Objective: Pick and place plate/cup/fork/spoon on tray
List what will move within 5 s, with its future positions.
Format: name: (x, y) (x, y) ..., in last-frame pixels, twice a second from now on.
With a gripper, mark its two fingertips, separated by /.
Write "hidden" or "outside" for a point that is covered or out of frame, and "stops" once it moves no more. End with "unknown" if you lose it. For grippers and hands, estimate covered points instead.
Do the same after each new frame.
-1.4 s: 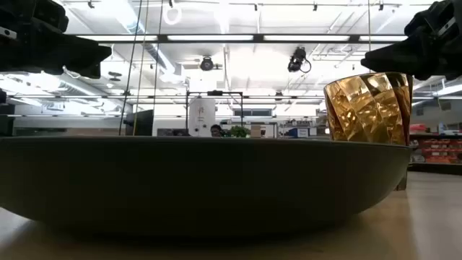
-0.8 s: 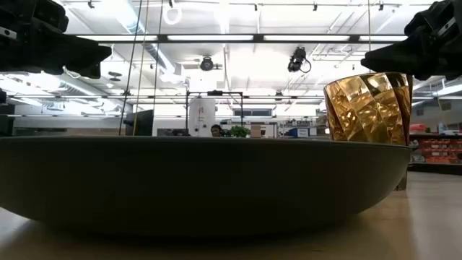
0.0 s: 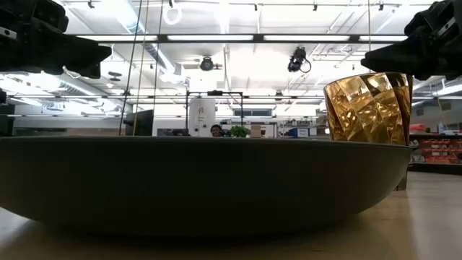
gold faceted cup: (370, 131) (370, 131) (370, 131) (370, 131) (370, 131) (370, 131) (370, 131) (370, 131) (370, 131) (370, 131) (351, 130)
robot's left gripper: (111, 53)/(99, 48) (111, 53)/(99, 48) (110, 19)/(98, 3) (123, 15)/(116, 1) (153, 46)/(150, 33) (208, 39)/(207, 26) (260, 63)/(262, 49) (270, 76)/(275, 56) (296, 75)/(304, 53) (330, 97)/(346, 84) (326, 119)/(341, 112)

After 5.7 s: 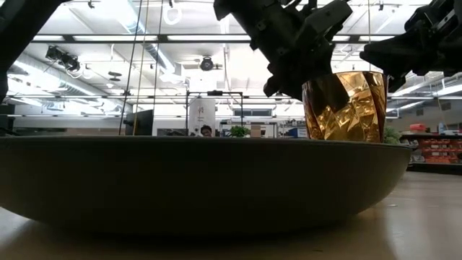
gold faceted cup: (346, 129) (346, 121) (329, 108) (314, 104) (312, 122) (308, 130) (304, 138) (304, 142) (308, 142) (311, 142) (315, 141)
robot's left gripper: (332, 113)/(338, 110) (333, 113)/(334, 112) (321, 100)/(322, 99) (307, 94)/(307, 94) (301, 108)/(302, 108) (292, 128)/(292, 128) (291, 129)/(294, 128) (289, 111)/(294, 109) (278, 137)/(283, 136) (293, 136)/(294, 136) (303, 133)/(304, 133)

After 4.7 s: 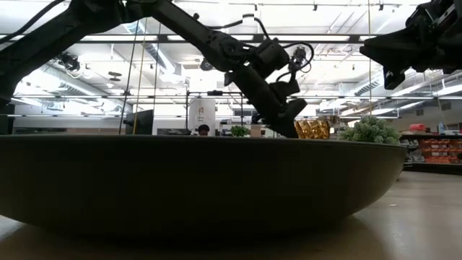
robot's left gripper: (297, 140)/(297, 140) (302, 132)/(302, 132) (298, 128)/(298, 128) (280, 135)/(280, 135) (278, 135)/(278, 135) (248, 123)/(248, 123) (205, 107)/(205, 107) (162, 115)/(162, 115) (118, 111)/(118, 111) (103, 151)/(107, 143) (108, 161)/(118, 149)
robot's right gripper: (362, 44)/(359, 50) (363, 42)/(359, 48) (363, 42)/(359, 48) (363, 42)/(359, 48) (363, 41)/(359, 47) (363, 38)/(359, 44) (363, 36)/(360, 42) (363, 35)/(359, 41) stops

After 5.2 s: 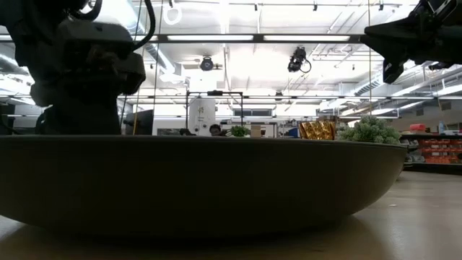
dark round plate: (188, 186) (179, 186) (170, 186) (175, 173) (199, 141) (262, 100) (279, 132) (282, 149) (280, 155) (284, 156) (287, 157)
robot's left gripper: (108, 170)/(117, 159) (103, 174)/(109, 168) (102, 173)/(105, 170) (106, 171)/(106, 171) (131, 151)/(131, 151) (202, 131)/(202, 131) (232, 129)/(232, 129) (230, 156)/(230, 156) (231, 155)/(237, 153) (207, 150)/(212, 150) (221, 160)/(224, 160)

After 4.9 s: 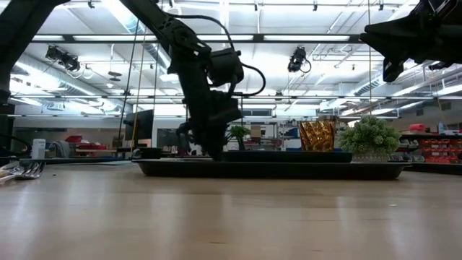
robot's left gripper: (217, 161)/(219, 161) (193, 149)/(194, 150) (140, 147)/(140, 147) (117, 125)/(118, 125) (103, 122)/(113, 118) (65, 124)/(81, 119) (26, 131)/(49, 129) outside/(16, 133) (5, 151)/(31, 151) (8, 175)/(33, 174) outside/(20, 182)

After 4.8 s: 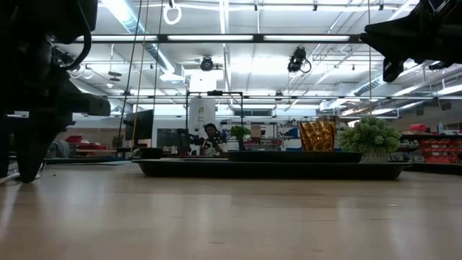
fork with reddish handle: (10, 176) (21, 161) (33, 146) (90, 129) (170, 128) (189, 139) (195, 152) (200, 158) hidden hidden hidden
robot's left gripper: outside/(22, 182) (5, 182)/(10, 182) (27, 168)/(28, 168) (106, 128)/(107, 128) (182, 128)/(183, 128) (209, 132)/(210, 131) (204, 150)/(205, 149) (208, 158)/(209, 157) (207, 158)/(208, 158) (205, 159)/(211, 157) (167, 134)/(174, 131)

